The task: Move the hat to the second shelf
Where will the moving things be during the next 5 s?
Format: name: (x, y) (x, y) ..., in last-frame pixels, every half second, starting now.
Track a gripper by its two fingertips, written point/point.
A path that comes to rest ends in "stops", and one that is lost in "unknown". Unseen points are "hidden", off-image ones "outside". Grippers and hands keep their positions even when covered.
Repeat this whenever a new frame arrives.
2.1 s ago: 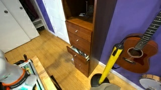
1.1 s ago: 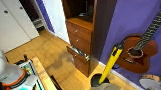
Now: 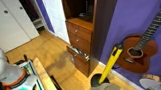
maroon baseball cap: hidden hidden hidden hidden hidden hidden hidden (55, 3) (61, 4) (68, 7) (70, 8)

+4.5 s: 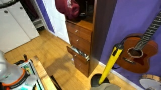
maroon baseball cap: (68, 7) (70, 8) (73, 9) (76, 7) (79, 7) (81, 10) (82, 13) (78, 17) stops
black robot gripper: outside outside (64, 2)/(65, 1) (68, 2)/(69, 1) (71, 2)/(72, 1) (73, 4)/(74, 3) (74, 7)/(76, 5) (69, 9)/(75, 2) (66, 8)/(72, 1) (61, 6)/(68, 1) (60, 2)/(66, 0)

